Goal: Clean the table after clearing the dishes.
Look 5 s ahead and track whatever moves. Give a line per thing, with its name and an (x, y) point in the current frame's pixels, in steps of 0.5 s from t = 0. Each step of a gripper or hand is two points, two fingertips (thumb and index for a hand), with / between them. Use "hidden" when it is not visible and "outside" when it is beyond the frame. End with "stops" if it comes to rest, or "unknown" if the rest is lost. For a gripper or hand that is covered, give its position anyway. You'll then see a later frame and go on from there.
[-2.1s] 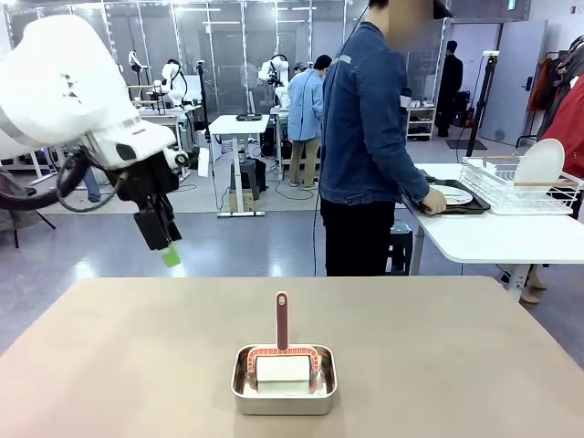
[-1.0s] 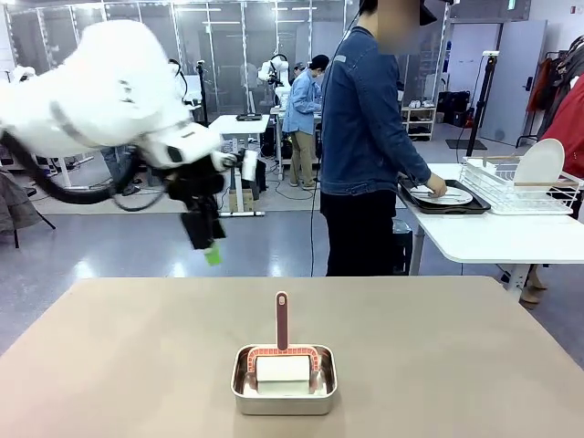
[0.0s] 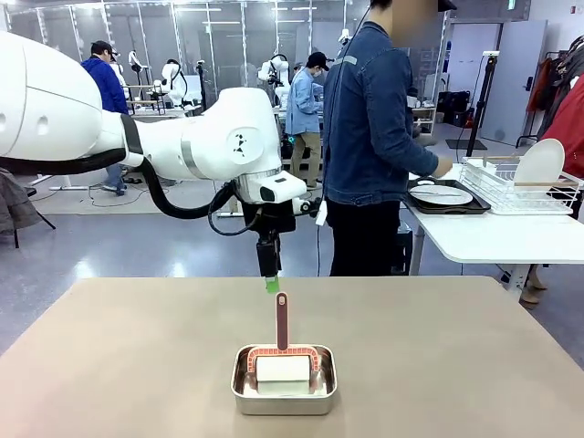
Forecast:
pink lint roller: (283, 352) (283, 352) (283, 352) (283, 352) (283, 352) (280, 338) (259, 290) (210, 306) (183, 315) (192, 316) (197, 322)
dark gray cloth: (423, 143) (437, 146) (437, 141) (436, 147) (436, 139) hidden hidden hidden hidden (435, 159) (439, 156)
metal fork: (429, 174) (444, 142) (440, 130) (439, 139) (442, 136) (462, 143) (477, 151) (475, 159) (474, 164) stops
metal knife: (438, 194) (438, 194) (438, 194) (438, 194) (438, 194) (438, 194) (438, 194) (436, 194) (436, 177) (440, 149) (443, 147)
human hand on the left: (449, 166)/(444, 174) (438, 149)/(437, 157) (432, 135)/(435, 139) (434, 142)/(435, 149) (434, 133)/(439, 139) (464, 144)/(465, 152) (478, 155)/(478, 164) (452, 179)/(448, 185) (439, 178)/(435, 185) (437, 153)/(439, 160) (431, 149)/(434, 154)
human hand on the right: (420, 134)/(426, 141) (433, 137)/(441, 144) (435, 135)/(442, 140) (435, 140)/(442, 147) (434, 132)/(442, 138) outside outside outside outside (434, 152)/(442, 158) (439, 148)/(447, 154)
robot's left gripper: (276, 290)/(280, 269) (276, 309)/(279, 291) (282, 324)/(284, 307) (286, 323)/(287, 319) (285, 324)/(285, 320) (285, 317)/(286, 313) (247, 243)/(243, 241) (165, 283)/(157, 285) (166, 284)/(159, 286) (172, 290)/(166, 294) (180, 301)/(175, 306)

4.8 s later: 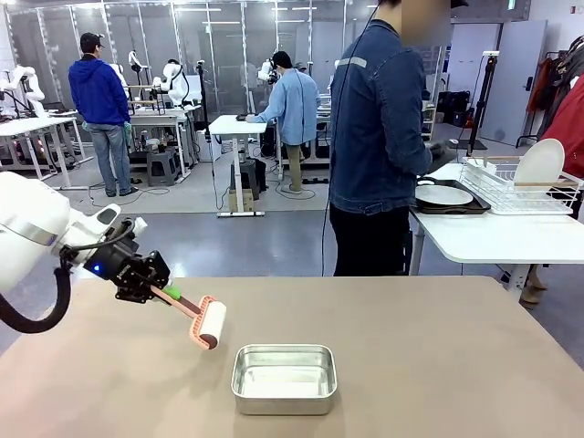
pink lint roller: (200, 318) (193, 327) (159, 331) (106, 333) (69, 326) (50, 319) (48, 313) (46, 307) (78, 308) (134, 315) (188, 323)
white plate: (441, 194) (441, 194) (441, 194) (441, 194) (441, 194) (441, 191) (441, 183) (441, 176) (444, 172) (447, 171) (450, 172)
dark gray cloth: (439, 155) (438, 157) hidden hidden hidden (431, 148) (435, 153) (439, 158) (443, 164) (446, 170) (449, 176)
metal knife: (443, 146) (443, 149) (453, 152) (472, 151) (479, 157) (481, 162) stops
human hand on the left: (431, 148)/(433, 153) (431, 150)/(434, 156) (448, 151)/(450, 158) (475, 144)/(474, 153) (471, 166)/(469, 173) (460, 181)/(458, 187) (448, 174)/(448, 180) (436, 166)/(438, 173) (435, 164)/(435, 172) (441, 166)/(439, 174) (445, 167)/(441, 177)
robot's left gripper: (178, 296)/(172, 301) (174, 310)/(170, 316) (137, 319)/(134, 325) (79, 320)/(76, 326) (22, 314)/(16, 319) (26, 280)/(19, 284) (22, 276)/(14, 280) (23, 278)/(15, 282) (28, 266)/(21, 267) (114, 256)/(113, 252) (185, 292)/(188, 284)

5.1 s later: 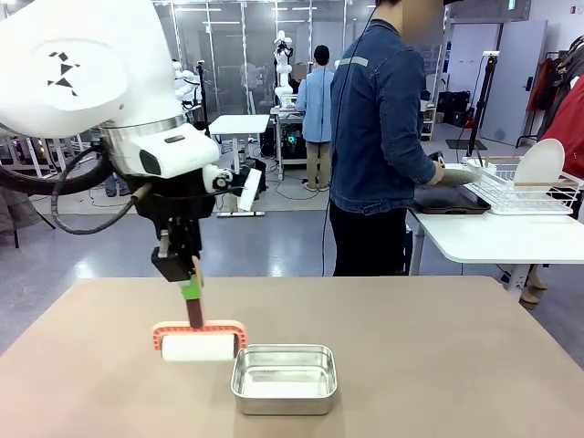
pink lint roller: (198, 327) (248, 322) (262, 325) (279, 336) (287, 344) (286, 349) (285, 353) stops
white plate: (450, 172) (465, 159) (508, 146) (524, 162) (532, 169) stops
dark gray cloth: (451, 177) (444, 167) hidden hidden hidden hidden hidden hidden (418, 174) stops
human hand on the left: (443, 166)/(440, 177) (459, 155)/(457, 164) (506, 142)/(504, 150) (536, 140)/(534, 149) (557, 139)/(553, 146) (550, 149)/(546, 159) (518, 180)/(513, 189) (459, 203)/(451, 211) (400, 226)/(389, 234) (382, 226)/(373, 233) (365, 226)/(358, 233)
robot's left gripper: (195, 295)/(199, 287) (255, 292)/(258, 284) (252, 293)/(255, 284) (281, 312)/(285, 304) (290, 318)/(292, 311) (288, 323)/(290, 317) (287, 329)/(290, 320) (284, 323)/(290, 302) (283, 318)/(288, 295) stops

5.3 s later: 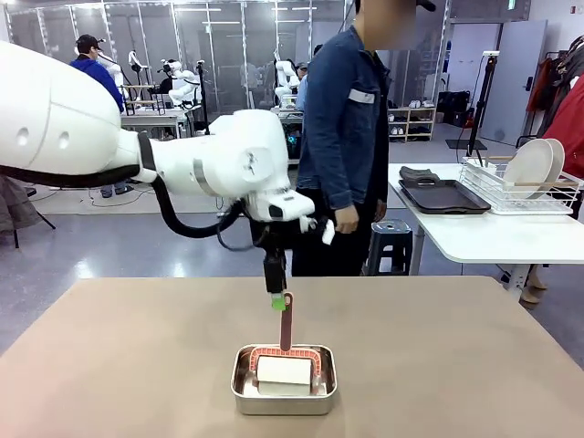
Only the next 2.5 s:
human hand on the left: (355, 226)/(349, 233) (273, 245)/(268, 251) (231, 244)/(226, 251) (223, 250)/(218, 258) (221, 260)/(217, 268) (219, 269)/(215, 277)
human hand on the right: (378, 214)/(375, 222) (347, 233)/(348, 241) (333, 247)/(335, 256) (328, 256)/(331, 265) (325, 264)/(329, 272) (322, 272)/(326, 280)
robot's left gripper: (281, 312)/(285, 291) (225, 232)/(222, 235) (46, 247)/(50, 266) outside stops

